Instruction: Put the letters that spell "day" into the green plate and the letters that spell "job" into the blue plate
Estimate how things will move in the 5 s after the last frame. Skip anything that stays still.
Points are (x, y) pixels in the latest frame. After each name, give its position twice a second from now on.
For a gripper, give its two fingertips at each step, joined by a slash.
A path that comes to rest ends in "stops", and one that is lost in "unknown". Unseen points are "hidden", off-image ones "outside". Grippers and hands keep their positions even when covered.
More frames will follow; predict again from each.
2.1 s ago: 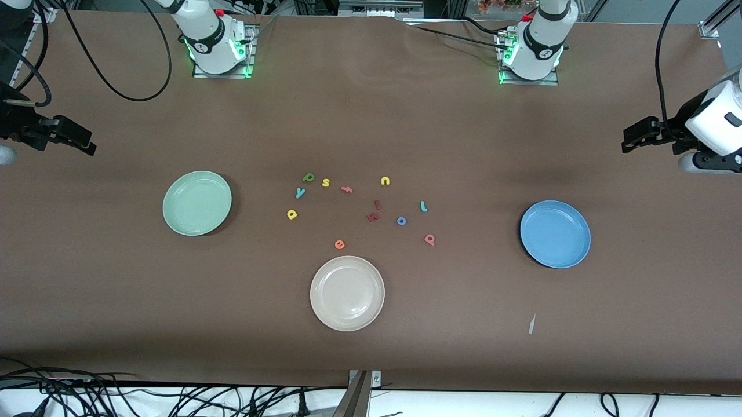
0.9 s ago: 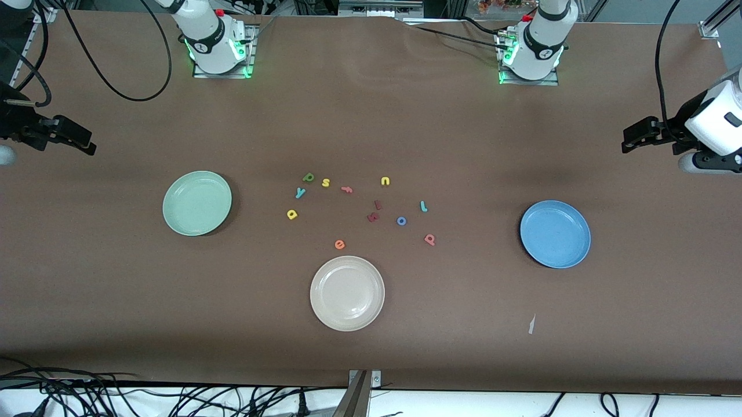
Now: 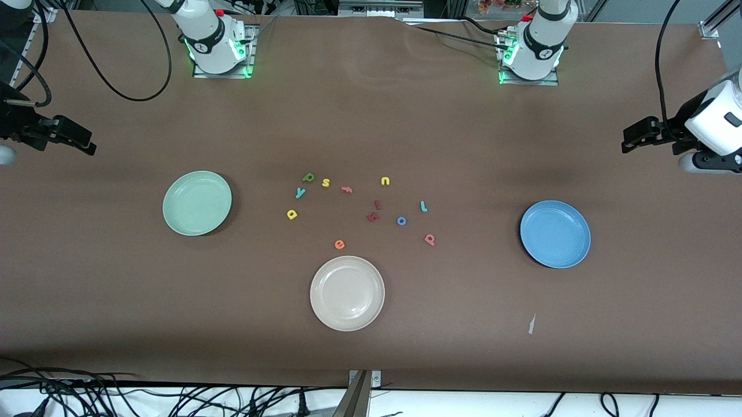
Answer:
robot's left gripper: (625, 148)/(672, 149) (625, 148)/(672, 150) (623, 149)/(670, 151) (618, 150)/(664, 152) (602, 163)/(645, 161) (524, 187)/(563, 183) (449, 210)/(483, 210) (417, 211)/(447, 210) (414, 210)/(439, 207) (412, 207)/(432, 204) (416, 208)/(422, 207)
robot's right gripper: (47, 147)/(92, 151) (54, 146)/(99, 149) (111, 159)/(154, 157) (170, 180)/(209, 183) (222, 198)/(253, 209) (275, 200)/(292, 220) (284, 203)/(298, 221) (285, 205)/(296, 219) (285, 207)/(295, 219) (287, 211)/(292, 217) (257, 211)/(263, 217)

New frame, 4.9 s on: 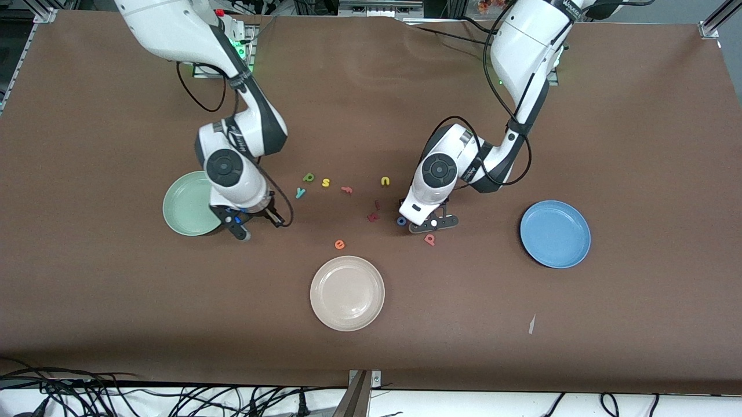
robot's left gripper: (414, 208)/(425, 206) (419, 210)/(424, 209) (471, 219)/(476, 218) (540, 230)/(546, 231) (538, 238)/(555, 241) (493, 242)/(525, 242) (438, 233)/(467, 222) (417, 247)/(439, 228) (415, 248)/(432, 228) (419, 247)/(432, 231) (423, 244)/(429, 238)
robot's right gripper: (268, 212)/(274, 219) (211, 204)/(218, 210) (190, 199)/(198, 204) (194, 193)/(217, 206) (252, 189)/(278, 201) (287, 194)/(310, 207) (290, 192)/(308, 203) (293, 190)/(306, 198) (297, 190)/(305, 195) (291, 188)/(298, 192) (211, 196)/(220, 198)

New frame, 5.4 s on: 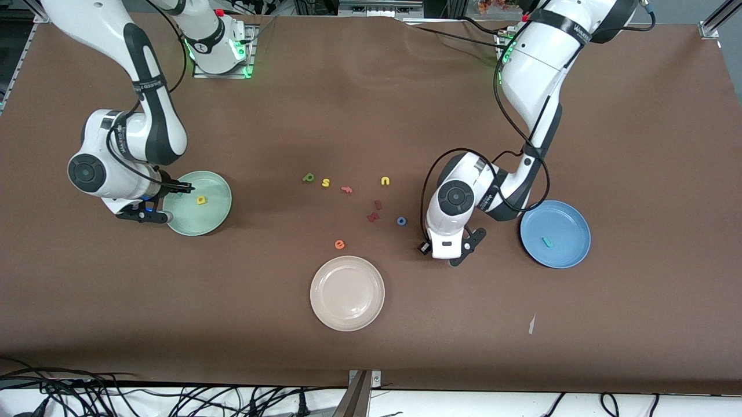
robot's left gripper: (429, 245)/(435, 239) (480, 250)/(489, 245) (532, 242)/(542, 240) (533, 230)/(545, 229) (513, 231)/(544, 227) (437, 220)/(468, 216) (397, 214)/(428, 214) (389, 219)/(417, 219) (393, 219)/(413, 219) (397, 221)/(410, 221) (400, 222)/(409, 222)
robot's right gripper: (178, 188)/(186, 189) (182, 187)/(194, 189) (196, 181)/(226, 187) (249, 167)/(277, 179) (289, 164)/(313, 179) (293, 170)/(313, 184) (298, 173)/(311, 182) (303, 175)/(310, 179) (289, 176)/(296, 180) (229, 192)/(237, 195) (196, 203)/(205, 204)

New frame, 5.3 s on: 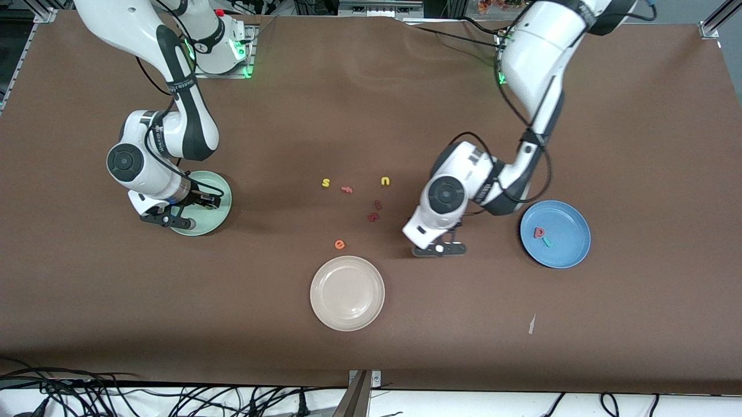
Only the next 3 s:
robot's left gripper: (427, 228)/(437, 227) (503, 233)/(513, 234) (549, 236)/(558, 238) (561, 227)/(590, 232) (597, 210)/(635, 213) (625, 196)/(669, 198) (643, 159)/(695, 162)
robot's right gripper: (195, 202)/(215, 206) (183, 198)/(215, 202) (112, 194)/(151, 192) (58, 190)/(107, 187) (62, 161)/(110, 156) (57, 149)/(104, 147) (56, 154)/(103, 154)

